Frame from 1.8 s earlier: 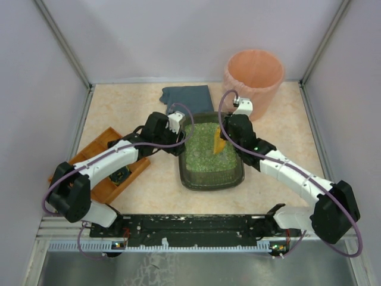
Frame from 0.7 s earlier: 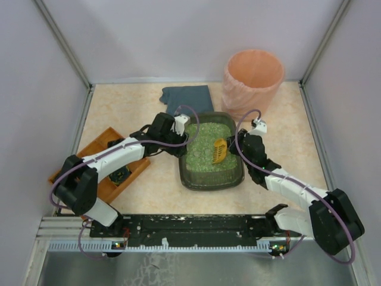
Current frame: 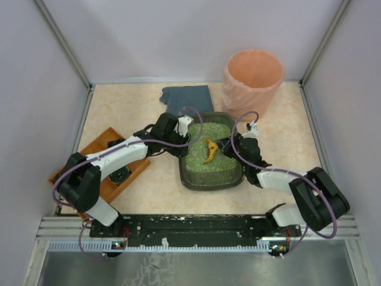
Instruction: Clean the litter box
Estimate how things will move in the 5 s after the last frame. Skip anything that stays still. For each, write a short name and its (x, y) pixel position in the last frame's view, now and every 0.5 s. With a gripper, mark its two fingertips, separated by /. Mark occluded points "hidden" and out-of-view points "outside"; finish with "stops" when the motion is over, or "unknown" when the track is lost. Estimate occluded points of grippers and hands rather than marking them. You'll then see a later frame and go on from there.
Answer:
yellow slotted litter scoop: (217, 149) (222, 153) (227, 154) (227, 146) (229, 142) (227, 141) (228, 142) (230, 142) (229, 140) (228, 139) (234, 124)
grey-green litter clump: (196, 154) hidden hidden hidden (215, 141) (213, 142) (214, 144) (216, 142) (214, 139) (213, 137) (218, 124)
robot's left gripper: (181, 149)/(188, 154) (173, 139)/(183, 145) (170, 139)/(181, 145) (170, 138)/(182, 144) (170, 138)/(182, 144) (171, 138)/(182, 144) (173, 137)/(184, 142) (174, 136)/(186, 142) (173, 130)/(188, 136) (175, 123)/(191, 129) (173, 124)/(189, 130)
robot's right gripper: (216, 141)/(217, 142) (224, 145)/(225, 146) (232, 146)/(233, 147) (235, 138)/(236, 139) (236, 134)/(236, 135) (235, 133)/(235, 134) (237, 134)/(237, 135) (239, 135)/(239, 136) (238, 132)/(239, 133) (239, 131)/(239, 132) (239, 126)/(239, 127)

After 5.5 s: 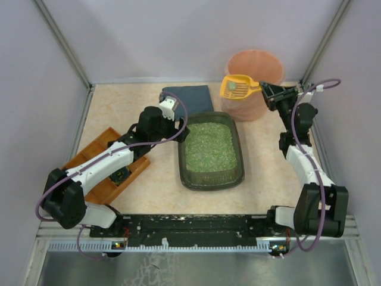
yellow slotted litter scoop: (248, 88) (257, 79) (265, 70) (272, 60) (253, 67) (230, 112) (226, 143) (224, 148) (220, 150) (217, 152) (218, 154)
robot's left gripper: (172, 124)/(189, 130) (172, 125)/(188, 131) (173, 125)/(189, 131) (174, 125)/(189, 131) (174, 125)/(190, 132) (175, 127)/(189, 132) (179, 131)/(190, 135) (181, 136)/(189, 139) (181, 139)/(188, 142) (179, 137)/(190, 142) (175, 128)/(188, 132)
robot's right gripper: (262, 81)/(262, 83) (281, 54)/(282, 55) (277, 48)/(279, 48) (277, 51)/(279, 51) (272, 40)/(274, 40) (225, 107)/(227, 107) (227, 137)/(229, 137) (228, 139)/(230, 139) (211, 141)/(212, 141) (211, 143)/(212, 144) (220, 147)/(221, 148)

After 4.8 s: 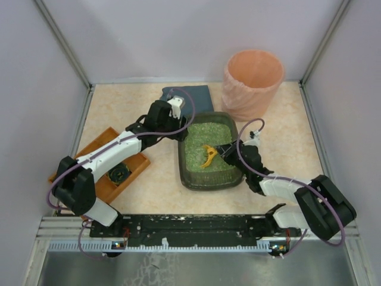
yellow slotted litter scoop: (215, 154) (223, 154) (227, 147) (231, 140) (231, 137) (229, 137) (228, 139) (222, 143) (221, 144) (231, 117) (247, 84)
grey-green litter clump: hidden (205, 155) (209, 148) (214, 141) (215, 137) (214, 137) (213, 141) (208, 149) (207, 152) (216, 126) (231, 93)
robot's right gripper: (216, 146)/(217, 147) (229, 146)/(230, 147) (238, 138)/(238, 139) (241, 134)/(240, 135) (241, 132)/(241, 133) (236, 132)/(235, 133) (233, 133)/(233, 134) (235, 136)/(235, 137) (232, 136)/(232, 137) (236, 117)/(236, 118) (261, 71)/(261, 72)

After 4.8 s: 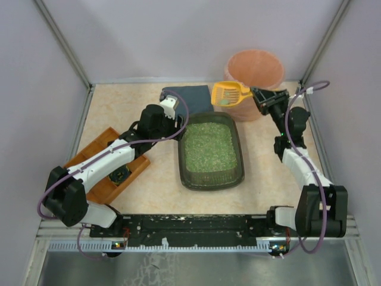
yellow slotted litter scoop: (240, 93) (260, 66) (265, 65) (266, 62) (273, 52) (236, 95) (213, 135) (208, 141) (204, 146) (200, 150) (201, 149)
grey-green litter clump: (224, 102) (246, 75) (253, 77) hidden hidden hidden hidden hidden hidden hidden hidden
robot's right gripper: (251, 88)/(251, 89) (275, 57)/(276, 58) (276, 55)/(278, 56) (266, 56)/(268, 56) (276, 42)/(278, 42) (238, 89)/(240, 89) (212, 123)/(213, 123) (206, 133)/(208, 133) (202, 136)/(203, 137) (200, 139)/(201, 139) (198, 140)/(199, 140)

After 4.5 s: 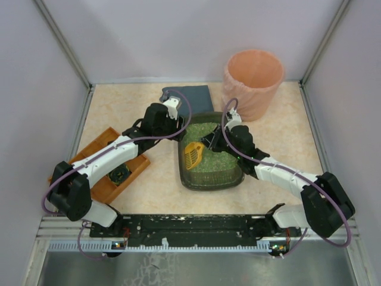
yellow slotted litter scoop: (200, 151) (201, 149) (201, 147) (210, 143) (213, 141) (201, 147) (197, 152) (201, 150) (216, 142) (226, 137) (228, 148)
robot's right gripper: (200, 139)/(201, 140) (198, 140)/(199, 140) (197, 137)/(199, 137) (208, 134)/(210, 133) (209, 130)/(211, 130) (198, 137)/(199, 136) (192, 143)/(193, 143) (195, 140)/(196, 139) (209, 129)/(211, 129) (220, 122)/(223, 122) (222, 134)/(224, 134)

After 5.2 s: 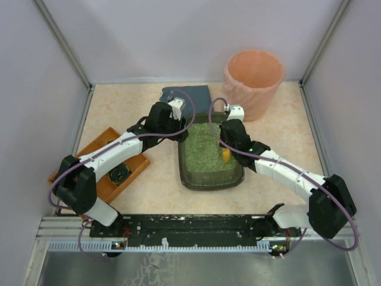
yellow slotted litter scoop: (227, 148) (228, 149) (224, 149) (218, 150) (218, 153) (224, 155) (227, 149) (226, 143) (232, 137) (231, 138) (228, 138)
grey-green litter clump: hidden hidden hidden (207, 157) (208, 160) (212, 160) (216, 155) (216, 150) (223, 144) (221, 144) (217, 144)
robot's right gripper: (221, 135)/(223, 135) (229, 137)/(231, 138) (227, 141)/(228, 142) (217, 144)/(218, 145) (219, 147)/(220, 148) (225, 148)/(226, 149) (232, 140)/(233, 141) (234, 135)/(234, 135) (242, 130)/(242, 131) (241, 131)/(241, 132) (235, 131)/(235, 132)

